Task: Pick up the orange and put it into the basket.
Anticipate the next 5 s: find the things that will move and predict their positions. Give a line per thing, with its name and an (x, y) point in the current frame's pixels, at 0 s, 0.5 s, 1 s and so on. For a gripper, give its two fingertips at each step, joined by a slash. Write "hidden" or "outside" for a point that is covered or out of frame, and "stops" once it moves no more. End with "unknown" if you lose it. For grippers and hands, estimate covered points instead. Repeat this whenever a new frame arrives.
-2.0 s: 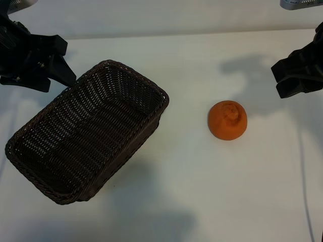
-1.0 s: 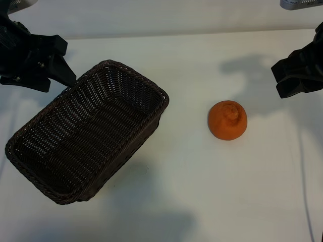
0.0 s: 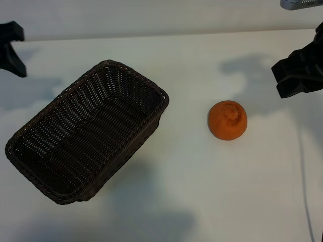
dark brown wicker basket: (89, 132) (89, 132) (89, 132) (89, 132) (89, 132) (89, 132) (89, 132) (97, 134) (104, 125) (109, 106) (115, 90)
robot's left gripper: outside/(22, 70) outside/(15, 87) outside/(14, 131) outside/(2, 145) outside/(22, 151) (9, 170)/(34, 156) (16, 173)/(37, 161) (26, 168)/(35, 162) (26, 139)/(34, 135) (22, 98)/(30, 95) (42, 80)/(49, 78)

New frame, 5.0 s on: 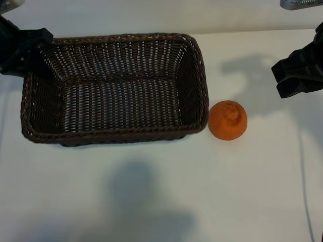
dark brown wicker basket: (116, 89) (124, 94) (130, 99) (129, 104) (132, 107) (135, 110) stops
robot's left gripper: (43, 78)/(50, 76) (57, 83)/(63, 81) (67, 91)/(73, 89) (70, 94)/(76, 92) (76, 98)/(82, 96) (80, 97)/(85, 96) (79, 98)/(90, 95) (78, 102)/(94, 96) (64, 105)/(82, 100) (38, 74)/(60, 70) (26, 58)/(49, 53)

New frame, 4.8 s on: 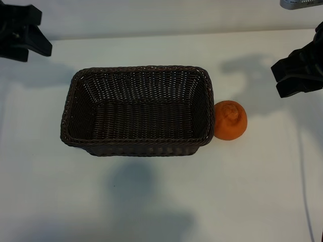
robot's left gripper: (27, 55)/(50, 50) (32, 92)/(54, 88) (64, 110)/(83, 107) (67, 110)/(85, 108) (67, 109)/(85, 107) (65, 110)/(83, 108) (63, 110)/(81, 109) (63, 110)/(81, 109) (63, 110)/(81, 109) (63, 109)/(82, 107) (63, 108)/(82, 106)
robot's right gripper: (282, 91)/(303, 87) (279, 92)/(300, 88) (277, 92)/(297, 88) (277, 92)/(296, 88) (275, 88)/(292, 82) (274, 101)/(289, 92) (259, 116)/(274, 108) (250, 107)/(266, 100) (240, 121)/(257, 114) (235, 112)/(255, 105) (228, 125)/(248, 119)

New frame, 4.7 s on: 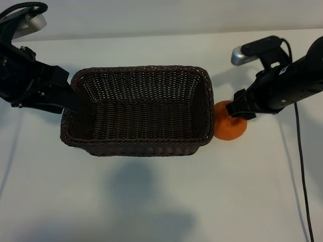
orange: (228, 120) (227, 119) (230, 120) (243, 121) (255, 106) (250, 98) (237, 91) (205, 94) (160, 106) (158, 108) (156, 111)
robot's right gripper: (233, 115)/(253, 108) (224, 126)/(242, 121) (233, 125)/(235, 125) (253, 119)/(255, 119) (268, 93)/(270, 92) (269, 99)/(272, 98) (259, 97)/(262, 96) (200, 91)/(203, 90) (169, 100)/(171, 98) (160, 93)/(162, 92) (160, 107)/(162, 105)

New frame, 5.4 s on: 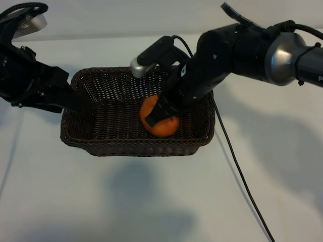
orange: (159, 115) (159, 113) (166, 126) stops
robot's right gripper: (162, 112)/(164, 111) (161, 111)/(163, 109) (155, 121)/(172, 109) (159, 117)/(175, 105) (180, 125)/(193, 113) (202, 129)/(215, 118) (269, 83)/(286, 73) (322, 58)/outside (316, 59)/outside (292, 80)/(310, 78) (292, 80)/(309, 78)

